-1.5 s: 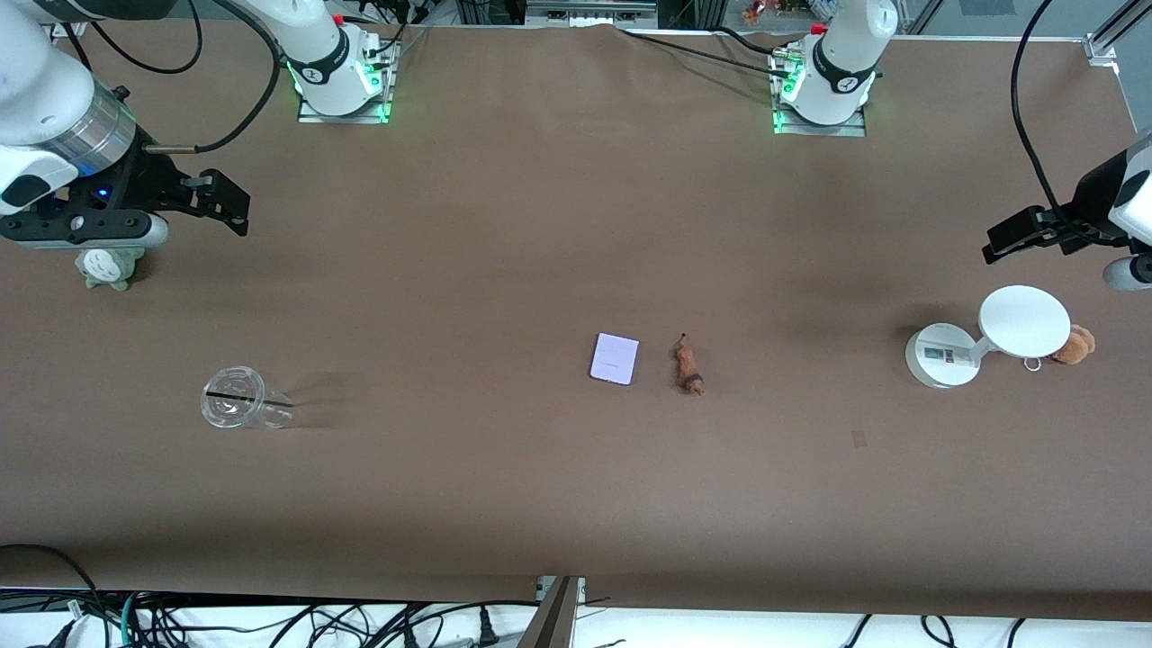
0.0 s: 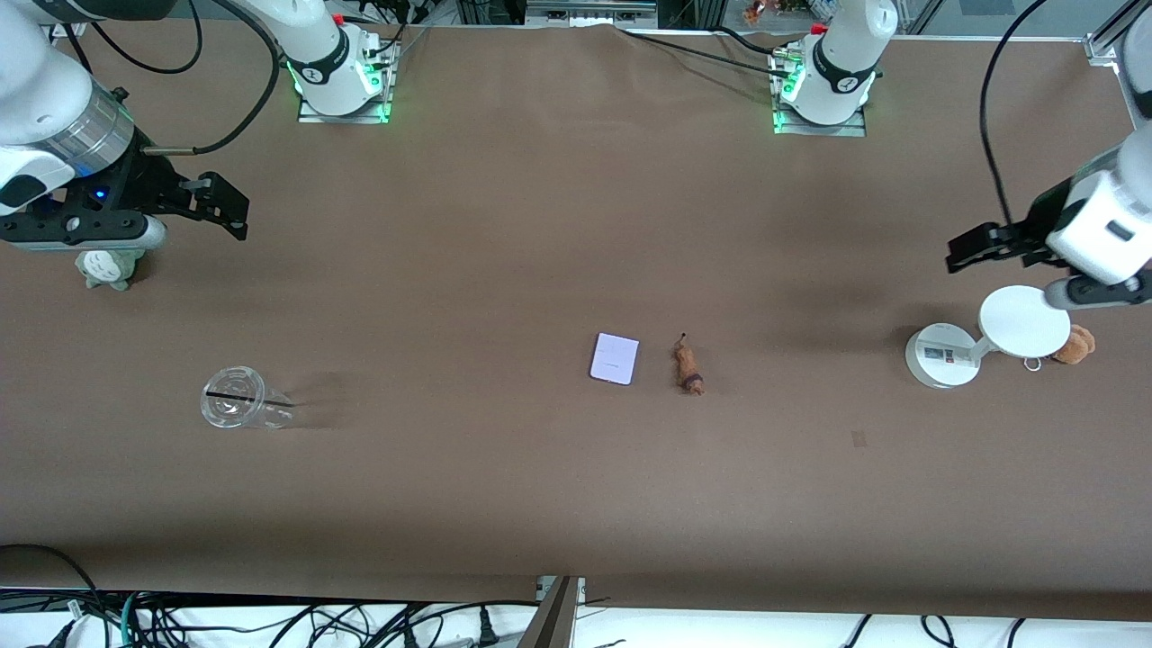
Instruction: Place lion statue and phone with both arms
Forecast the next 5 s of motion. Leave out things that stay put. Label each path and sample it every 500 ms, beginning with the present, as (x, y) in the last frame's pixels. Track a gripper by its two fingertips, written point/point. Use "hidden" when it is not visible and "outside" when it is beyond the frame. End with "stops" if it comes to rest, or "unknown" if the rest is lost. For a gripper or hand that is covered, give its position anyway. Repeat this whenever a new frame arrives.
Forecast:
robot's left gripper: (952, 265)/(1021, 259) (903, 279)/(970, 278) (763, 332)/(823, 330) (674, 355)/(728, 352) (655, 360)/(704, 359) (658, 362)/(707, 362) (659, 365)/(704, 365) (678, 369)/(696, 370) (733, 383)/(752, 382) (851, 389)/(870, 389) (862, 365)/(881, 366)
robot's right gripper: (167, 236)/(240, 234) (178, 252)/(250, 250) (187, 254)/(256, 251) (183, 256)/(252, 254) (181, 257)/(250, 255) (182, 257)/(251, 255) (182, 257)/(251, 255) (181, 257)/(250, 255) (181, 257)/(250, 255) (188, 259)/(256, 257) (295, 299)/(357, 293)

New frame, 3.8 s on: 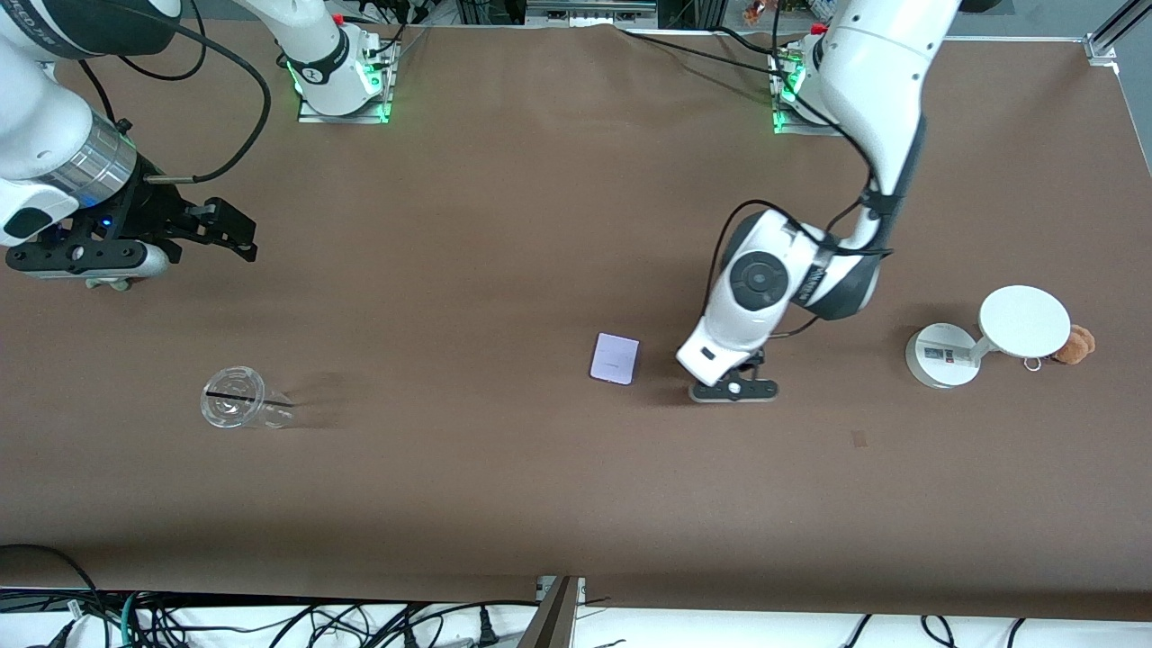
lavender folded phone: (614, 358) (614, 358) (614, 358) (614, 358) (614, 358) (614, 358) (614, 358) (614, 358) (593, 366) (541, 385) (489, 405)
robot's left gripper: (699, 372)/(717, 372) (817, 395)/(836, 395) (850, 373)/(868, 374) (878, 360)/(896, 361) (877, 356)/(895, 357) (875, 353)/(926, 357) (888, 341)/(947, 343) (952, 325)/(1023, 326) (988, 300)/(1065, 298) (1022, 258)/(1103, 253) (987, 250)/(1061, 248)
robot's right gripper: (181, 257)/(250, 255) (182, 257)/(251, 255) (254, 282)/(318, 276) (386, 326)/(444, 327) (507, 364)/(555, 377) (579, 343)/(622, 361) (590, 339)/(633, 352) (595, 338)/(638, 348) (596, 344)/(634, 353) (581, 357)/(621, 365) (499, 385)/(542, 391)

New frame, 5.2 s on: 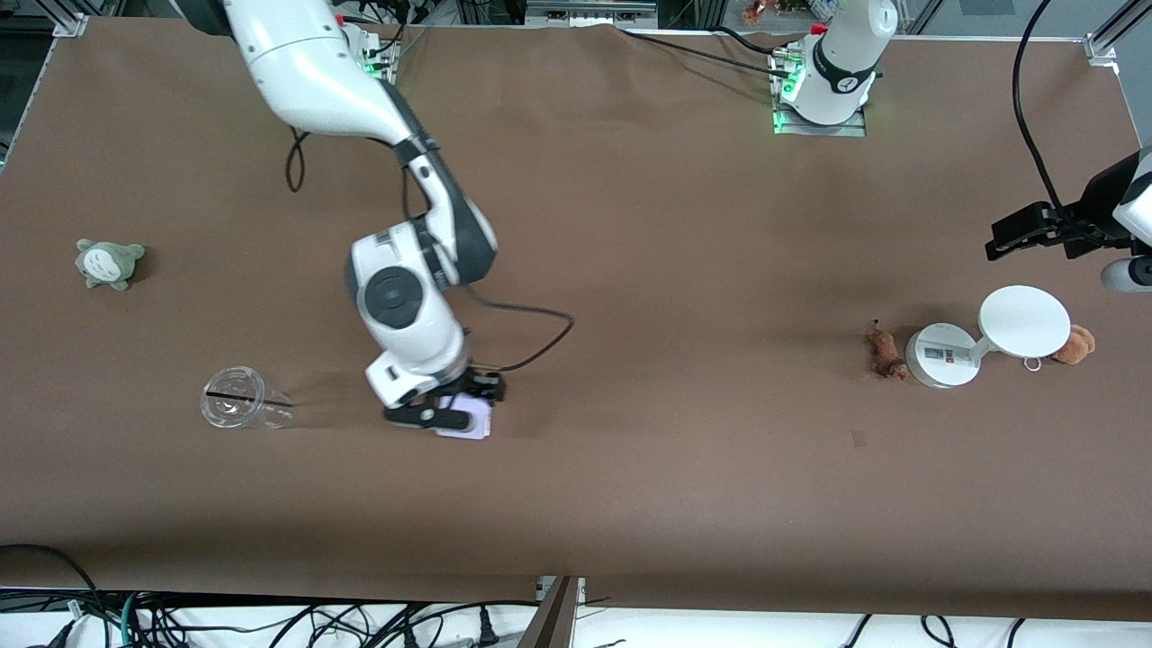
lavender folded phone: (464, 414) (416, 415) (367, 416) stops
robot's right gripper: (443, 395)/(486, 400) (357, 401)/(397, 404) (346, 398)/(382, 404) (347, 393)/(386, 397) (319, 379)/(364, 383) (250, 339)/(300, 340) (168, 261)/(230, 261) (157, 242)/(224, 241) (156, 240)/(223, 239) (148, 239)/(214, 240) (127, 238)/(193, 240)

